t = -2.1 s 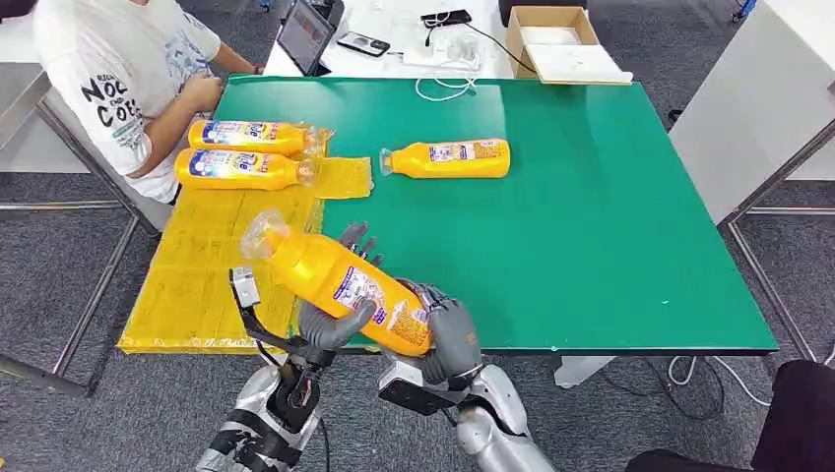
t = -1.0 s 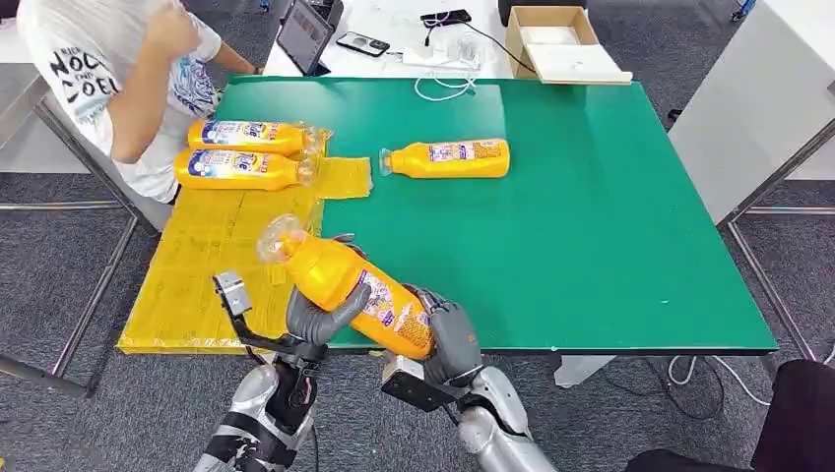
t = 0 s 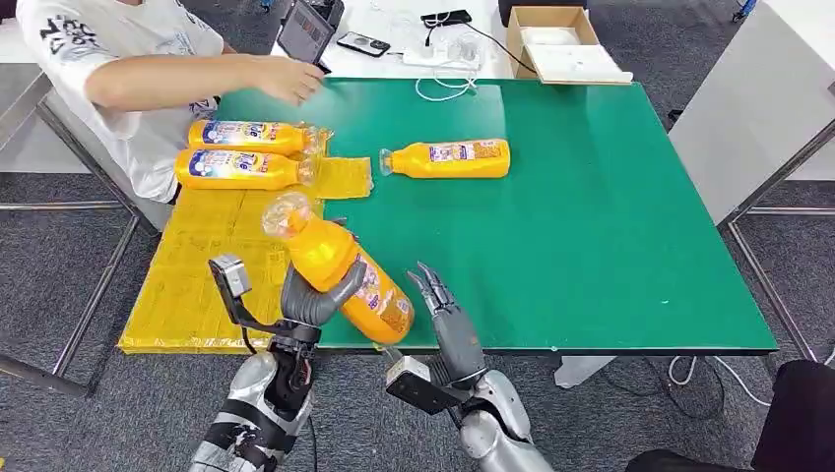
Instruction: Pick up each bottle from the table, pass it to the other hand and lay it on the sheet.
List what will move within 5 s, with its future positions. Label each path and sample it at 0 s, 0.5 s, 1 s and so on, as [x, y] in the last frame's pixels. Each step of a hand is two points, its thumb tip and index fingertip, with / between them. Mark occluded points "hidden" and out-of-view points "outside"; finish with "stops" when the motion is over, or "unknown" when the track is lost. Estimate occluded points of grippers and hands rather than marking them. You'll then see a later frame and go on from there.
orange detergent bottle: [339, 270] [260, 219] [249, 227] [238, 245] [239, 272] [240, 272] [242, 272] [244, 272] [245, 272] [245, 252] [243, 202]
orange detergent bottle: [447, 159] [465, 164] [477, 244] [484, 294] stops
left robot hand: [361, 262]/[342, 220] [295, 219]/[230, 193] [280, 242]/[255, 195] [268, 266]/[269, 211] [272, 287]/[276, 240] [272, 280]/[274, 231] [263, 254]/[234, 209] [253, 227]/[194, 186] [255, 223]/[174, 177] [270, 242]/[187, 187] [282, 246]/[205, 196]
right robot hand: [380, 346]/[417, 262] [466, 310]/[502, 218] [469, 307]/[508, 206] [466, 304]/[505, 199] [451, 305]/[480, 203] [442, 304]/[469, 207] [425, 299]/[463, 212] [408, 294]/[457, 217] [420, 295]/[468, 229] [460, 304]/[490, 243] [475, 308]/[491, 246]
human hand on the left: [303, 86]/[324, 74] [420, 172]/[450, 162] [427, 234]/[457, 230] [388, 201]/[411, 209] [200, 70]/[213, 75] [175, 27]/[192, 36] [177, 33]/[195, 41] [179, 39]/[197, 45] [179, 131]/[189, 148] [181, 238]/[182, 270] [189, 176]/[197, 197]
second person's hand: outside [787, 458]/[768, 467] [722, 431]/[711, 444] [679, 415]/[671, 431] [679, 421]/[666, 433] [724, 440]/[685, 429] [752, 448]/[720, 445] [779, 456]/[755, 460] [794, 461]/[779, 469] [786, 461]/[779, 469] [775, 458]/[766, 468]

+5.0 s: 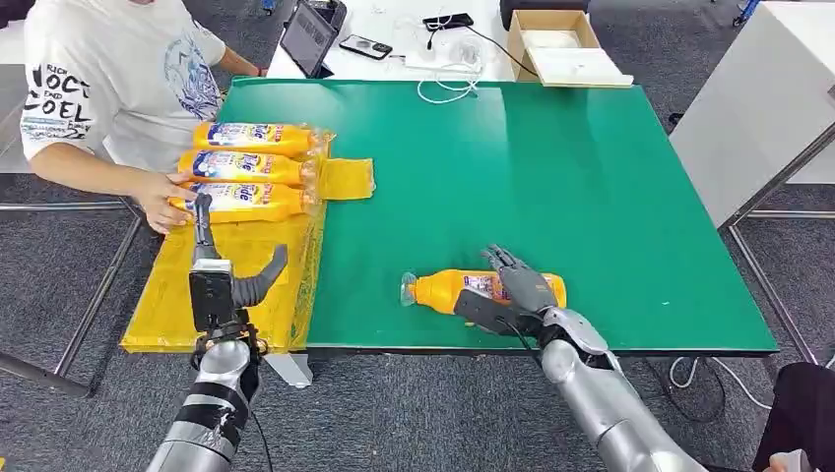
orange detergent bottle: [485, 292] [489, 288] [494, 284] [505, 265] [529, 228] [536, 203] [479, 224] [413, 231] [378, 258] [355, 275] [347, 275]
left robot hand: [282, 246]/[205, 196] [291, 254]/[219, 201] [299, 258]/[229, 204] [317, 261]/[251, 205] [349, 265]/[292, 201] [379, 271]/[333, 199] [402, 284]/[374, 201] [411, 301]/[384, 231] [405, 305]/[382, 228] [397, 296]/[372, 224] [390, 291]/[364, 227]
right robot hand: [475, 308]/[491, 246] [485, 310]/[498, 245] [496, 308]/[506, 251] [506, 293]/[522, 247] [517, 261]/[560, 219] [517, 240]/[580, 200] [471, 259]/[524, 215] [422, 273]/[457, 219] [396, 306]/[410, 238] [378, 326]/[390, 258] [372, 326]/[382, 259]
human hand on the left: [189, 176]/[197, 197] [175, 90]/[188, 100] outside outside outside outside outside outside outside outside outside
human hand on the right: outside outside outside outside outside outside outside [282, 52]/[296, 27] [269, 48]/[276, 23] [279, 35]/[291, 13] [278, 33]/[288, 16]

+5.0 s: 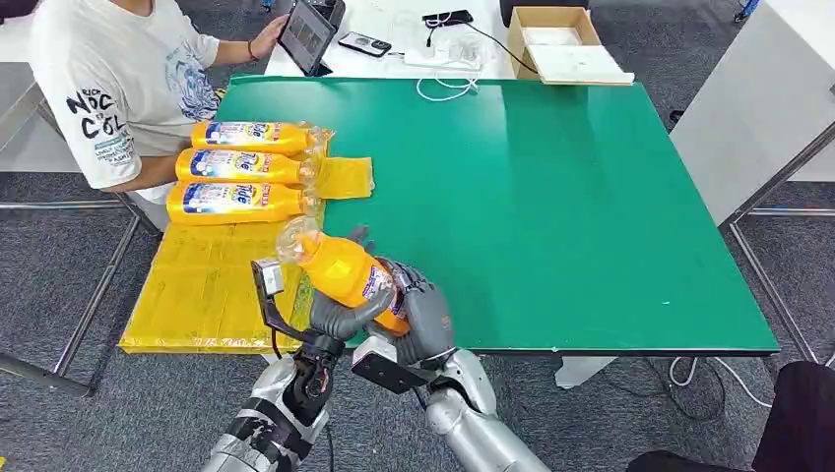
orange detergent bottle: [347, 275] [346, 275] [343, 271] [308, 242] [267, 227] [231, 253] [231, 261] [240, 261] [252, 261] [264, 262] [267, 265]
left robot hand: [390, 291]/[364, 227] [385, 287]/[373, 244] [382, 279]/[364, 240] [349, 246]/[285, 228] [296, 242]/[235, 208] [259, 271]/[249, 227] [257, 276]/[258, 230] [261, 273]/[263, 227] [272, 265]/[272, 222] [283, 254]/[270, 215] [278, 245]/[243, 205]
right robot hand: [372, 326]/[382, 259] [369, 326]/[378, 258] [355, 330]/[377, 248] [354, 306]/[394, 233] [401, 284]/[441, 202] [436, 271]/[472, 186] [431, 270]/[463, 189] [416, 273]/[445, 196] [406, 274]/[433, 201] [408, 277]/[441, 206] [416, 284]/[463, 216]
human hand on the right: [278, 33]/[288, 16] [275, 36]/[283, 18] [275, 35]/[283, 17] [275, 35]/[283, 17] [275, 35]/[284, 17] [275, 35]/[283, 17] [277, 37]/[284, 18] [279, 39]/[286, 20] stops
second person's hand: outside outside outside outside [691, 451]/[682, 465] [677, 431]/[668, 448] [685, 434]/[662, 441] [699, 443]/[660, 438] [741, 453]/[683, 435] [792, 460]/[720, 432] outside

